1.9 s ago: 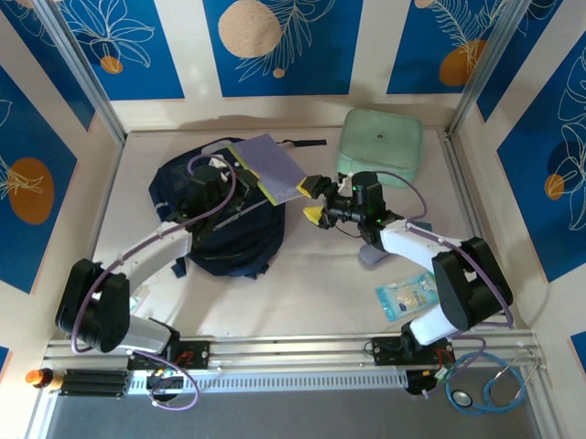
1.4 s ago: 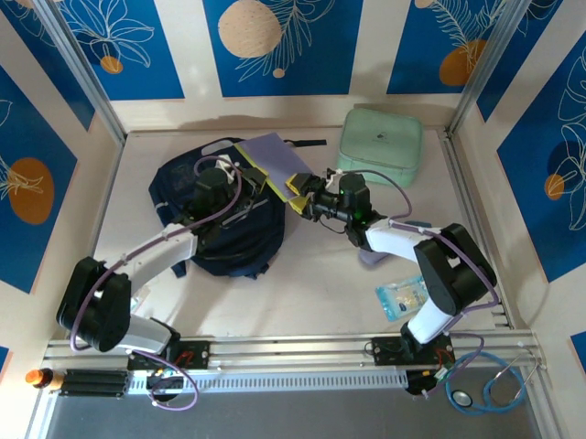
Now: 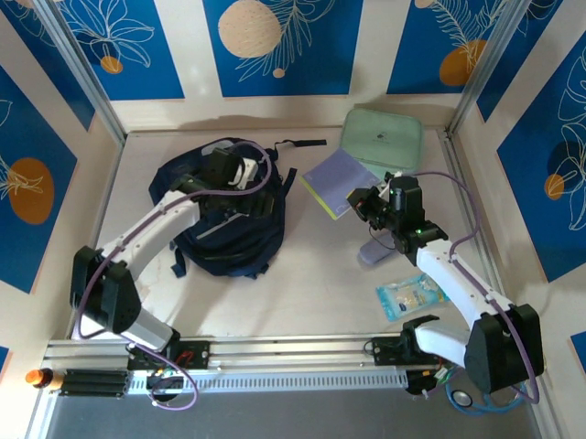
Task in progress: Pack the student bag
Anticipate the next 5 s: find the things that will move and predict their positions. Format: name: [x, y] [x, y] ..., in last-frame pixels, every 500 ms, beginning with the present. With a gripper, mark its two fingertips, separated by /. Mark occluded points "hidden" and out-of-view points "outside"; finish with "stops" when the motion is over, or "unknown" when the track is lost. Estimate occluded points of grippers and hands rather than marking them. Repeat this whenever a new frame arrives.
purple notebook with yellow-green spine: [340, 183] [340, 186] [341, 188] [340, 190] [331, 188] [309, 194] [278, 185] [259, 179] hidden hidden hidden
navy blue backpack: [223, 207] [223, 207] [223, 207] [224, 206] [229, 204] [235, 202] [239, 202] stops
robot's left gripper: [236, 197]/[266, 205] [232, 223]/[248, 236] [233, 224]/[244, 235] [240, 232]/[241, 233] [237, 200]/[237, 200] [246, 178]/[246, 178] [253, 176]/[253, 176] [252, 174]/[252, 175] [252, 172]/[252, 172] [254, 171]/[270, 176] [190, 208]/[221, 200]
robot's right gripper: [349, 196]/[350, 197] [350, 200]/[350, 201] [349, 201]/[350, 202] [350, 202]/[350, 203] [349, 204]/[349, 205] [326, 205]/[326, 206] [284, 197]/[284, 197] [253, 191]/[253, 192] [255, 192]/[268, 212] [289, 200]/[302, 224] [305, 193]/[324, 212]

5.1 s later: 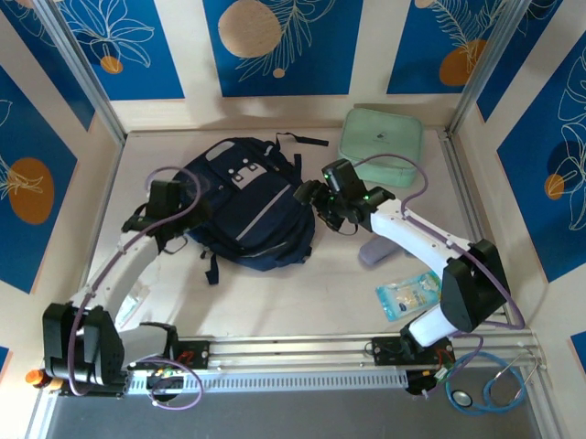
navy blue backpack: [244, 203] [244, 203] [244, 203] [244, 203] [251, 194] [261, 188] [263, 187] [266, 186] stops
robot's left gripper: [177, 224]/[204, 210] [181, 244]/[191, 230] [191, 236]/[196, 228] [196, 231]/[196, 231] [213, 226]/[213, 226] [235, 223]/[235, 223] [241, 224]/[241, 224] [244, 220]/[244, 220] [246, 220]/[246, 220] [246, 214]/[246, 214] [246, 214]/[246, 214]
robot's right gripper: [302, 198]/[323, 216] [295, 209]/[316, 225] [291, 210]/[312, 226] [290, 221]/[312, 236] [305, 202]/[325, 213] [328, 181]/[352, 188] [272, 234]/[292, 232] [265, 239]/[276, 237] [265, 228]/[274, 227] [269, 223]/[274, 222] [283, 226]/[286, 225]

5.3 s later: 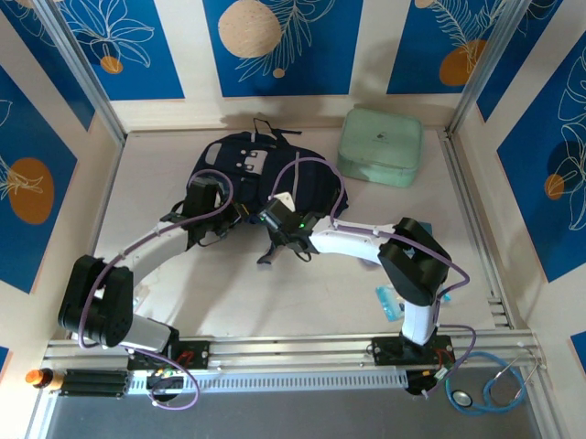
navy blue backpack: [266, 183] [263, 183] [260, 182] [253, 184] [242, 187] [242, 187] [242, 187] [242, 187] [243, 186] [248, 187] [256, 195]
robot's left gripper: [245, 214]/[246, 214] [245, 214]/[245, 214] [244, 216]/[244, 216] [201, 231]/[210, 218] [213, 235]/[218, 219] [223, 230]/[224, 226] [228, 230]/[228, 230] [228, 230]/[228, 230] [228, 230]/[228, 230] [229, 228]/[229, 228] [204, 224]/[211, 213]
robot's right gripper: [284, 227]/[288, 225] [290, 225]/[291, 225] [318, 229]/[318, 229] [266, 234]/[267, 234] [242, 239]/[242, 238] [244, 240]/[244, 240] [284, 237]/[284, 237] [291, 232]/[294, 230] [294, 230]/[295, 230] [310, 224]/[310, 224] [267, 248]/[267, 248]

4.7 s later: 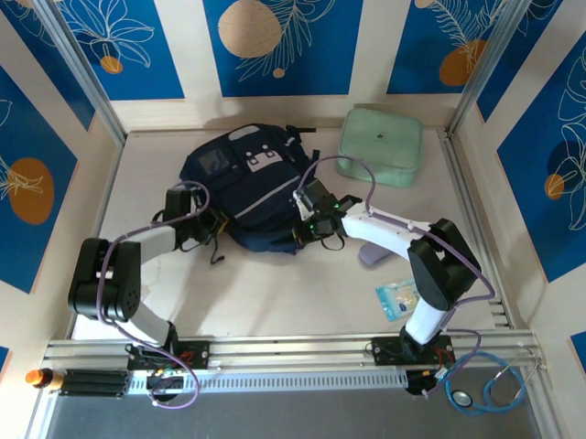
robot's left gripper: [225, 223]/[226, 221] [197, 230]/[207, 215] [196, 247]/[207, 233] [200, 243]/[210, 230] [204, 239]/[204, 238] [204, 238]/[204, 238] [203, 238]/[203, 238] [204, 237]/[204, 237] [201, 239]/[206, 236] [218, 210]/[241, 214] [243, 211]/[256, 230]
robot's right gripper: [300, 235]/[301, 235] [243, 246]/[243, 246] [231, 244]/[231, 244] [231, 253]/[231, 253] [246, 254]/[246, 254] [287, 247]/[287, 246] [303, 231]/[304, 231] [312, 216]/[314, 215] [315, 213]/[329, 211] [315, 207]/[339, 208] [315, 209]/[340, 212]

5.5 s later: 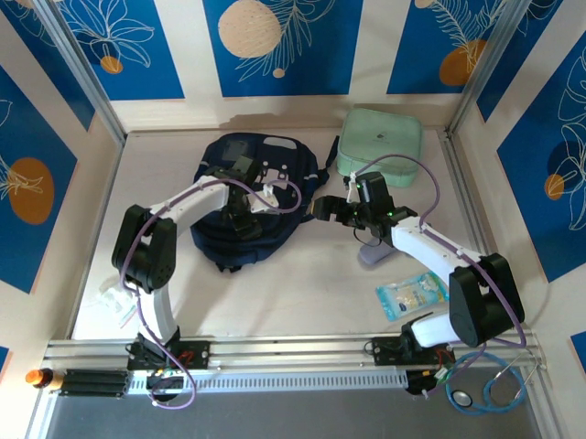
robot's left gripper: [243, 211]/[252, 232] [249, 207]/[253, 216] [251, 205]/[251, 205] [247, 211]/[247, 211] [248, 219]/[248, 220] [248, 220]/[248, 220] [248, 221]/[248, 221] [247, 221]/[247, 222] [246, 221]/[246, 221] [251, 205]/[251, 205] [261, 206]/[261, 206]
robot's right gripper: [317, 208]/[342, 212] [317, 206]/[340, 211] [315, 206]/[338, 211] [301, 184]/[318, 191] [286, 173]/[296, 177] [283, 176]/[290, 178] [283, 185]/[288, 186] [283, 190]/[286, 190] [285, 186]/[286, 186] [286, 186]/[287, 186] [284, 200]/[284, 200]

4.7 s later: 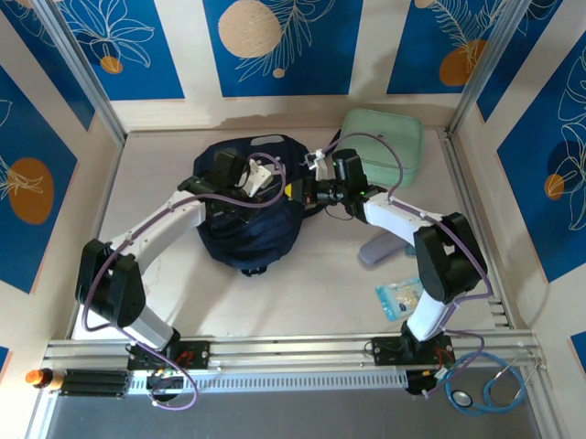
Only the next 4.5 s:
robot's left gripper: [256, 203]/[257, 203] [263, 206]/[263, 207] [272, 201]/[272, 201] [274, 196]/[275, 196] [275, 198]/[275, 198] [272, 200]/[274, 201] [258, 223]/[271, 224] [268, 230]/[281, 226] [276, 228]/[284, 225] [276, 227]/[281, 225]
robot's right gripper: [287, 190]/[288, 190] [281, 206]/[281, 206] [282, 213]/[286, 212] [299, 205]/[310, 207] [296, 187]/[308, 196] [282, 183]/[292, 193] [281, 191]/[285, 194] stops

